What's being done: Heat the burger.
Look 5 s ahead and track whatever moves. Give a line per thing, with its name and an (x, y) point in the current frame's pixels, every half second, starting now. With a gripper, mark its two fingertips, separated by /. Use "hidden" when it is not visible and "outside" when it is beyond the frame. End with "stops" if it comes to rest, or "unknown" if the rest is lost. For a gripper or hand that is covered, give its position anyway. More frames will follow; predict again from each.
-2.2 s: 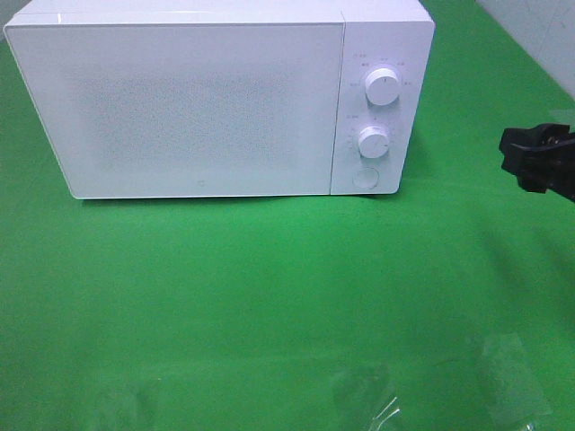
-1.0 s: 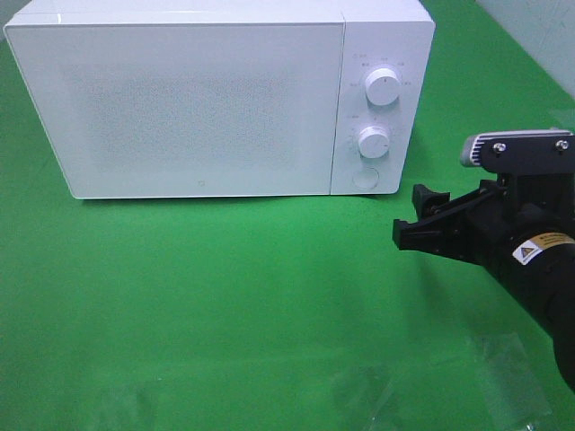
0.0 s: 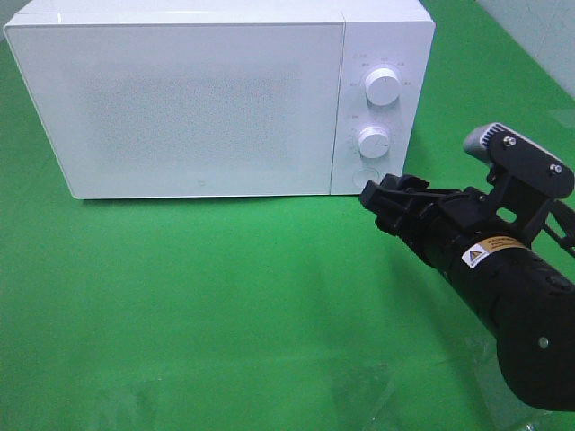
black robot gripper: (385, 181)/(391, 182) (402, 186)/(402, 192) (394, 213)/(394, 219) (399, 209)/(399, 215) (369, 202)/(369, 208) (361, 195)/(361, 201) (361, 188)/(361, 193) (359, 186)/(359, 191) (362, 179)/(362, 185) (363, 175)/(363, 181) (362, 174)/(362, 179)

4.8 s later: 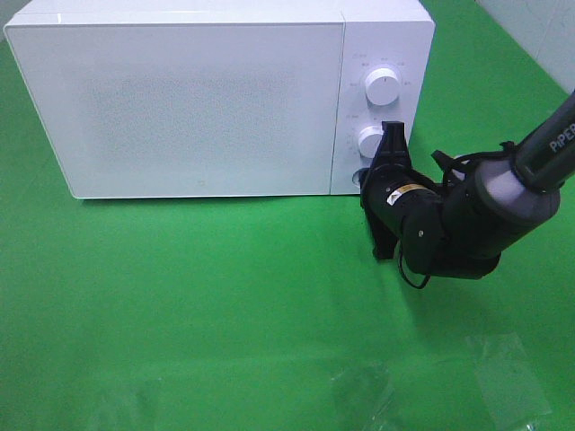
white microwave door: (185, 111) (185, 111) (181, 120) (155, 160) (112, 189) (95, 201) stops
black robot gripper: (363, 174)/(363, 180) (361, 173)/(361, 178) (360, 172)/(360, 177) (359, 173)/(359, 179) (360, 173)/(360, 178) (367, 175)/(367, 180) (369, 185)/(369, 191) (369, 193)/(371, 198) (374, 210)/(377, 215) (381, 240)/(385, 244) (395, 234)/(401, 237)

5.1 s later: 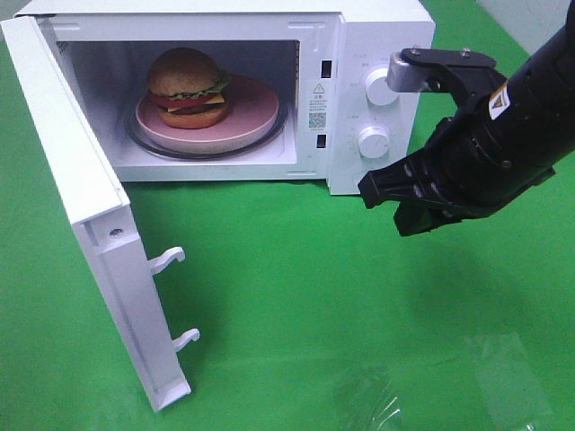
black robot gripper: (399, 232)/(404, 234) (438, 192)/(444, 192) (420, 187)/(423, 190) (406, 172)/(406, 193) (406, 146)/(408, 206) (362, 135)/(369, 201) (311, 117)/(319, 181) (262, 105)/(270, 164) (236, 115)/(243, 171) (218, 120)/(224, 175) (210, 115)/(215, 169)

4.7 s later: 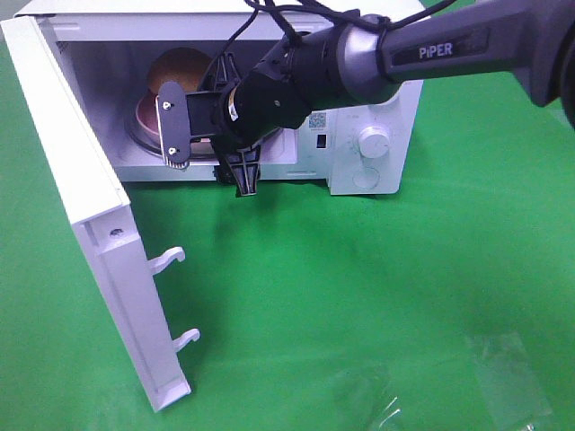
pink plate: (208, 113) (208, 113) (207, 113) (206, 113) (206, 113) (208, 113) (210, 113) (213, 114) (223, 116) (224, 122) (222, 134)
burger: (188, 88) (188, 88) (187, 88) (186, 88) (187, 88) (190, 88) (193, 88) (197, 88) (208, 89) (206, 95) (198, 106)
black robot gripper: (211, 119)/(217, 173) (210, 112)/(214, 166) (207, 111)/(209, 161) (203, 126)/(197, 164) (201, 139)/(192, 164) (202, 141)/(195, 161) (203, 142)/(198, 158) (204, 144)/(201, 156) (208, 145)/(207, 157) (222, 151)/(222, 162) (232, 163)/(233, 174)

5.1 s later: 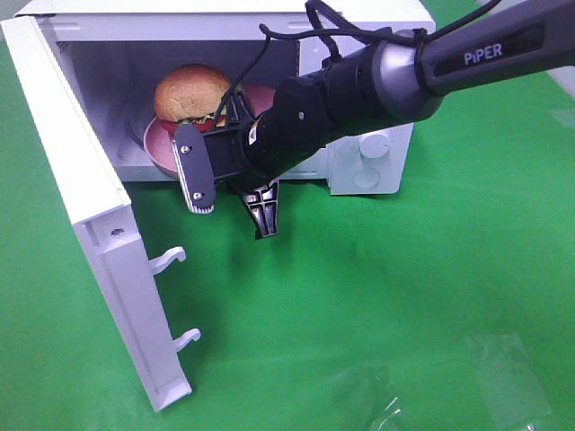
pink plate: (221, 136) (221, 148) (225, 153) (238, 154) (252, 155) (262, 172) (301, 172) (355, 174) (441, 179) (537, 190) (573, 180)
burger: (197, 109) (195, 121) (197, 124) (210, 123) (225, 121) (231, 137) (271, 131) (324, 127) (411, 131) (525, 149) (573, 153)
black robot gripper: (234, 166)/(235, 177) (236, 178)/(238, 189) (245, 183)/(247, 194) (262, 186)/(264, 197) (281, 188)/(284, 200) (299, 206)/(301, 219) (342, 207)/(344, 220) (401, 210)/(403, 224) (493, 216)/(495, 230) (573, 229)/(573, 242) (559, 214)/(553, 232)

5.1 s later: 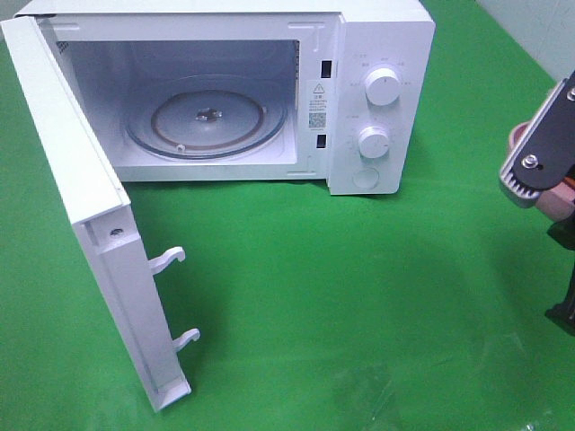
pink plate: (573, 175) (573, 215) (573, 261) (573, 300) (573, 325) stops
burger: (573, 151) hidden hidden hidden (573, 292) (573, 292) (573, 292) (573, 292) hidden (573, 292) (573, 292)
black robot gripper: (571, 208)/(564, 224) (573, 235)/(573, 249) (567, 265)/(564, 278) (554, 292)/(550, 304) (532, 312)/(527, 323) (532, 300)/(513, 326) (530, 286)/(500, 327) (532, 273)/(505, 325) (573, 301)/(548, 350) outside outside

